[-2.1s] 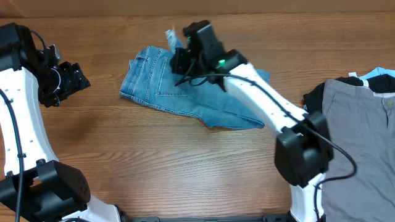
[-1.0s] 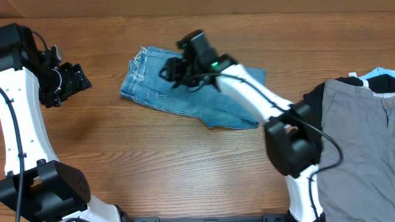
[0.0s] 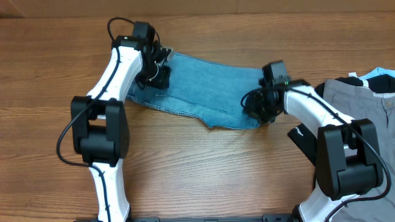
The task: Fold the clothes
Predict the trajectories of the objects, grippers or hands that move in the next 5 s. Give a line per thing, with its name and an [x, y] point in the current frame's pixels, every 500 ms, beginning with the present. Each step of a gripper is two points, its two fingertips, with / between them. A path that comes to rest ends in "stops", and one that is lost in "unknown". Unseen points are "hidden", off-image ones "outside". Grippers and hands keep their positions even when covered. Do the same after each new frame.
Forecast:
blue denim jeans: [194, 88] [200, 94] [205, 101] [205, 101] [205, 101] [205, 101] [191, 110] [155, 96] [144, 93] [148, 97] [150, 98]
robot's left gripper: [159, 83]/[166, 85] [126, 93]/[138, 93] [122, 91]/[146, 89] [128, 82]/[152, 81] [132, 89]/[151, 85] [150, 90]/[154, 89] [129, 95]/[130, 95] [98, 61]/[99, 60] [148, 87]/[152, 87] [150, 100]/[166, 100] [133, 82]/[136, 81]
robot's right gripper: [244, 112]/[249, 115] [253, 126]/[257, 128] [258, 118]/[267, 121] [258, 119]/[262, 122] [257, 124]/[259, 125] [258, 123]/[259, 124] [260, 130]/[261, 130] [265, 122]/[266, 122] [265, 123]/[266, 123] [265, 122]/[265, 123] [228, 106]/[232, 106]

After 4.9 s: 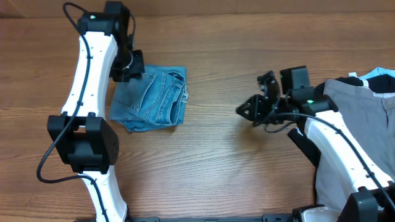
blue denim jeans: [150, 98] [150, 98] [150, 98] [150, 98] [150, 98] [154, 100] [160, 102] stops
robot's left gripper: [130, 80]/[139, 78] [136, 101]/[143, 99] [137, 106]/[146, 104] [136, 106]/[147, 104] [136, 107]/[149, 104] [126, 109]/[139, 106] [124, 92]/[140, 89] [125, 77]/[138, 76] [131, 84]/[142, 83] [128, 89]/[140, 89] [116, 85]/[131, 83]
robot's right gripper: [236, 111]/[240, 112] [190, 105]/[198, 105] [165, 119]/[173, 118] [161, 121]/[168, 120] [170, 123]/[170, 123] [191, 126]/[191, 126] [194, 90]/[200, 91] [194, 83]/[202, 84] [189, 88]/[195, 89] [197, 92]/[198, 92] [204, 90]/[207, 91]

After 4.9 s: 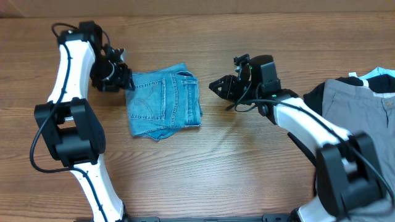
blue denim jeans: [163, 102] [163, 102] [180, 104] [206, 108] [207, 112] [208, 116] stops
robot's left gripper: [119, 89]/[133, 87] [113, 75]/[129, 73] [114, 74]/[133, 72] [132, 76]/[151, 76] [172, 93]/[180, 96] [175, 129]/[175, 129] [166, 124]/[178, 125] [166, 115]/[184, 113] [173, 118]/[190, 116] [180, 118]/[192, 116] [183, 120]/[196, 114]
robot's right gripper: [209, 87]/[213, 88] [169, 107]/[172, 107] [192, 116]/[192, 116] [234, 100]/[236, 101] [223, 124]/[225, 124] [215, 132]/[216, 132] [220, 144]/[221, 145] stops

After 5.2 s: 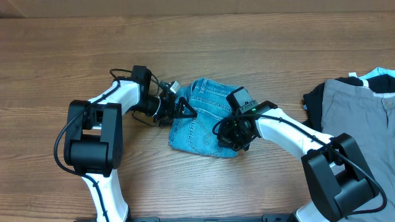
blue denim jeans: [207, 118] [207, 118] [204, 121] [167, 99] [116, 70] [75, 48] [76, 56] [75, 58] stops
robot's left gripper: [181, 121]/[195, 115] [185, 122]/[197, 117] [186, 124]/[188, 123] [134, 51]/[135, 50] [81, 33]/[81, 32] [70, 55]/[70, 53] [75, 85]/[82, 61] [34, 50]/[34, 50] [60, 82]/[63, 79] [57, 75]/[66, 69] [85, 66]/[126, 69]
robot's right gripper: [219, 144]/[220, 145] [219, 144]/[220, 145] [223, 149]/[223, 149] [231, 115]/[232, 116] [233, 114]/[234, 115] [235, 115]/[236, 115] [235, 114]/[237, 115] [235, 114]/[236, 114] [235, 116]/[236, 116] [233, 110]/[233, 110] [255, 87]/[268, 86]

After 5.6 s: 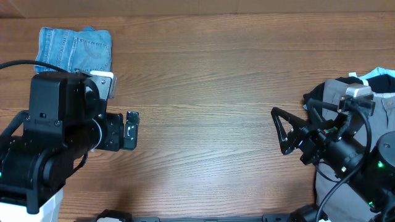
robot's left gripper: [94, 114]/[136, 119] [95, 112]/[137, 117] [95, 112]/[137, 116] [95, 112]/[137, 116] [95, 112]/[137, 117] [95, 112]/[137, 117] [95, 112]/[137, 117] [95, 112]/[137, 117] [70, 111]/[118, 114] [78, 122]/[122, 127] [89, 133]/[129, 138]
robot's right gripper: [273, 110]/[307, 102] [282, 112]/[319, 107] [316, 95]/[357, 101] [307, 123]/[341, 132] [293, 127]/[320, 135] stops

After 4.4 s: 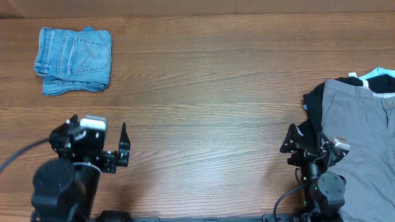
robot's left gripper: [77, 116]/[122, 122] [87, 134]/[127, 139] [95, 134]/[133, 138] [99, 131]/[135, 135] [106, 128]/[140, 132] stops

